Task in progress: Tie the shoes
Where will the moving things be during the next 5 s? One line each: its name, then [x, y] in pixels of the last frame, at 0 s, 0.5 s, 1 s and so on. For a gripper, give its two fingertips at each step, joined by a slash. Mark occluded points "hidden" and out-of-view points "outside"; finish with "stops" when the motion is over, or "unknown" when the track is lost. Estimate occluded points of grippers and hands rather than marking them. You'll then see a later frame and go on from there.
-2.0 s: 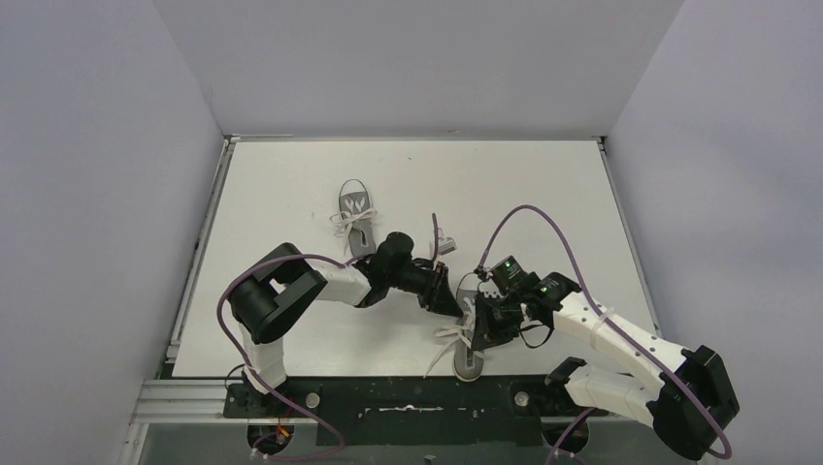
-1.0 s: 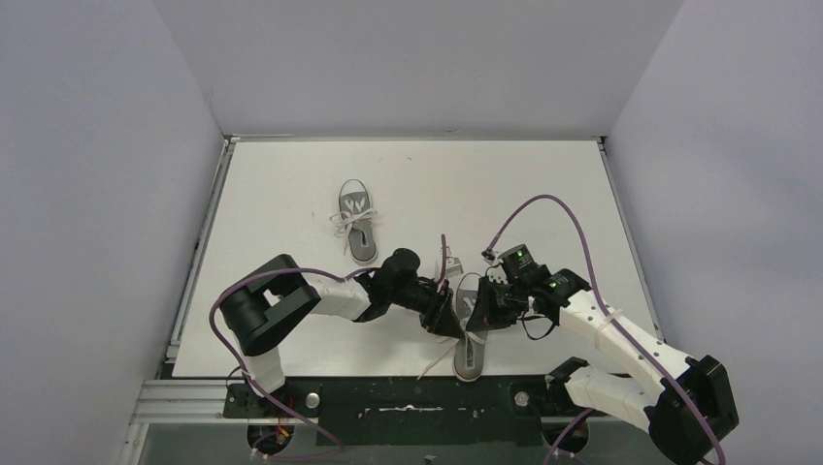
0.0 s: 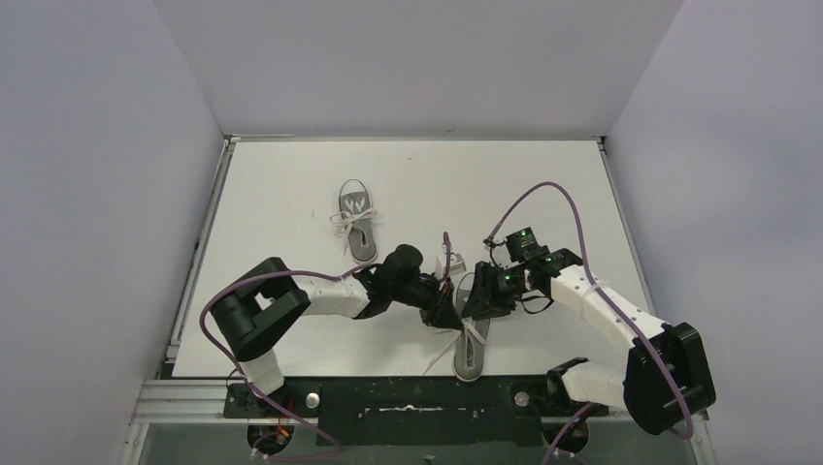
robot's right gripper: [463, 314]/[473, 316] [466, 314]/[468, 315] [466, 314]/[468, 315] [466, 317]/[468, 317] [465, 319]/[467, 319] [466, 317]/[469, 319] [480, 310]/[491, 314] [484, 312]/[489, 314] [478, 318]/[481, 319] [473, 315]/[477, 317] [469, 319]/[476, 322]

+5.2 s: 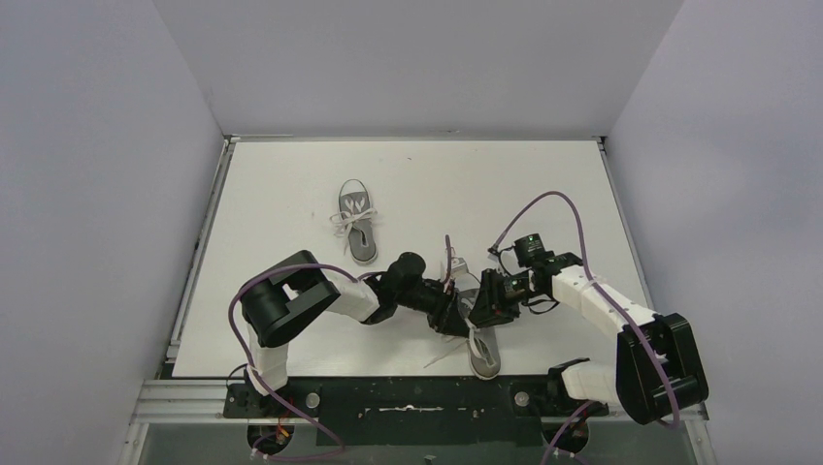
robot's left gripper: [470, 328]/[472, 334] [471, 326]/[474, 331] [467, 325]/[470, 331] [468, 322]/[470, 327] [469, 322]/[471, 326] [474, 319]/[476, 322] [477, 320]/[478, 324] [479, 322]/[481, 326] [473, 324]/[475, 330] [467, 309]/[472, 320] [453, 297]/[459, 314]
robot's right gripper: [467, 322]/[474, 325] [473, 323]/[475, 323] [476, 319]/[479, 320] [470, 317]/[481, 320] [476, 316]/[479, 316] [475, 317]/[477, 317] [471, 310]/[474, 310] [465, 318]/[468, 318] [462, 310]/[465, 311] [465, 309]/[467, 310] [471, 310]/[473, 311]

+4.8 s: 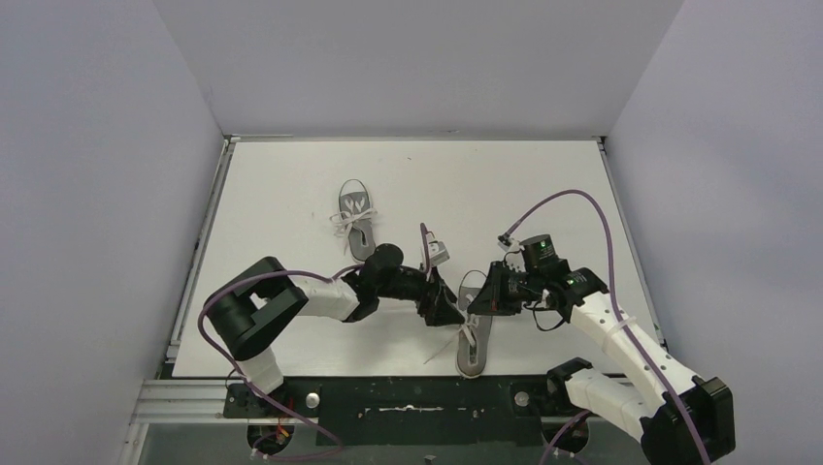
robot's left gripper: [457, 300]/[465, 319] [456, 292]/[459, 313] [463, 299]/[459, 319] [463, 303]/[459, 329] [464, 306]/[462, 327] [470, 309]/[468, 326] [473, 313]/[473, 319] stops
robot's right gripper: [469, 310]/[471, 310] [472, 312]/[474, 313] [472, 311]/[474, 312] [473, 309]/[475, 310] [472, 308]/[474, 309] [473, 309]/[475, 310] [472, 310]/[474, 311] [459, 314]/[461, 314] [465, 303]/[477, 306] [488, 323]/[492, 324] [470, 317]/[477, 320]

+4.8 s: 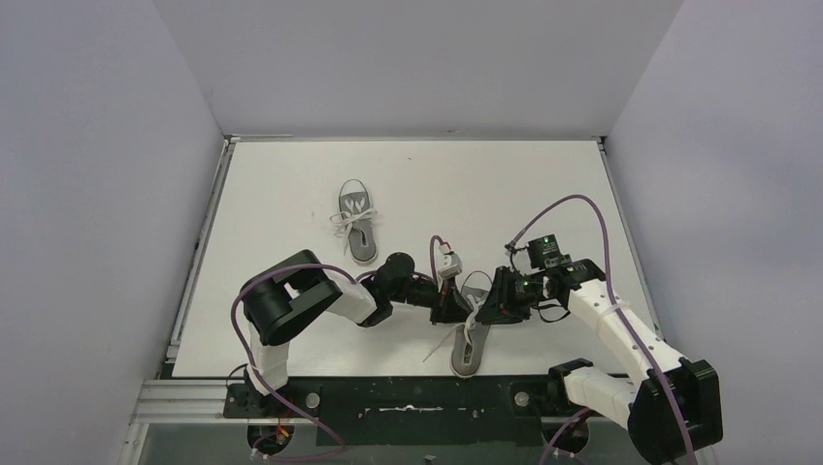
robot's left gripper: [477, 318]/[477, 319] [476, 318]/[476, 319] [459, 309]/[460, 320] [461, 300]/[463, 311] [450, 315]/[450, 316] [447, 332]/[448, 333] [442, 342]/[443, 343] [429, 311]/[439, 327] [449, 318]/[454, 326] [457, 322]/[458, 324] [457, 318]/[460, 324]
robot's right gripper: [476, 318]/[482, 321] [468, 318]/[474, 321] [474, 320]/[476, 320] [474, 320]/[477, 320] [476, 315]/[479, 316] [479, 313]/[482, 314] [481, 315]/[484, 316] [478, 309]/[486, 312] [484, 307]/[496, 309] stops

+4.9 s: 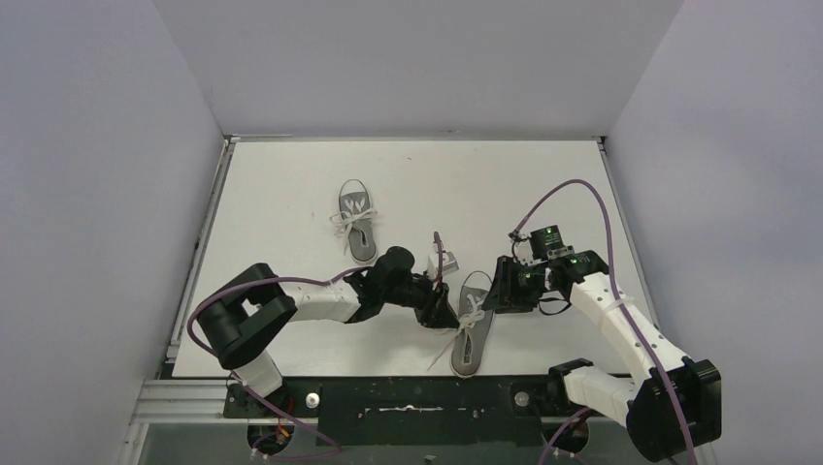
robot's left gripper: [457, 318]/[460, 324] [460, 319]/[461, 321] [461, 318]/[462, 321] [458, 320]/[458, 321] [452, 326]/[453, 327] [453, 336]/[453, 337] stops
robot's right gripper: [484, 307]/[495, 309] [484, 307]/[495, 309] [484, 307]/[495, 309] [474, 306]/[489, 310] [477, 273]/[491, 268] [488, 310]/[488, 289] [475, 311]/[471, 294] [469, 316]/[463, 301] [466, 320]/[460, 306] [464, 322]/[458, 308] [473, 310]/[472, 287]

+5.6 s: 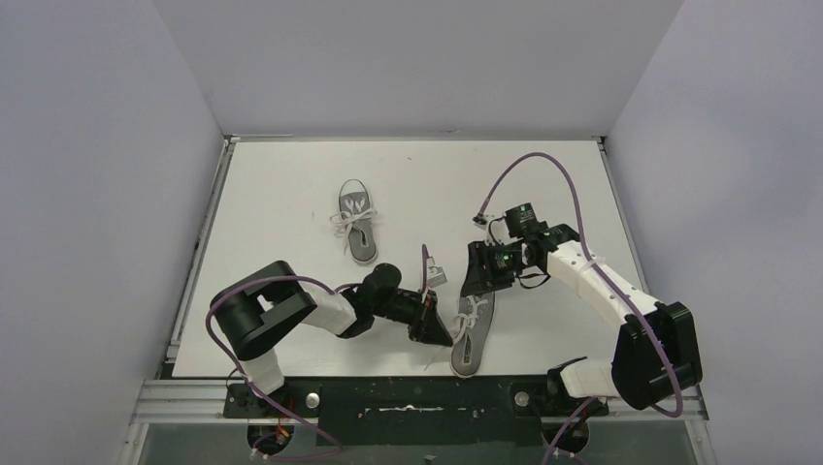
robot's left gripper: [453, 342]/[453, 342] [446, 311]/[450, 321] [458, 309]/[462, 318] [464, 315]/[465, 317] [463, 315]/[463, 316] [466, 317]/[466, 318] [465, 316]/[465, 318] [466, 319]/[466, 321] [467, 321]/[467, 323] [465, 318]/[466, 321] [459, 315]/[460, 323]
robot's right gripper: [462, 293]/[474, 292] [469, 291]/[483, 292] [476, 288]/[490, 290] [475, 287]/[489, 289] [468, 294]/[474, 295] [464, 296]/[469, 300] [463, 312]/[469, 318] [462, 312]/[468, 319] [464, 316]/[468, 321] stops

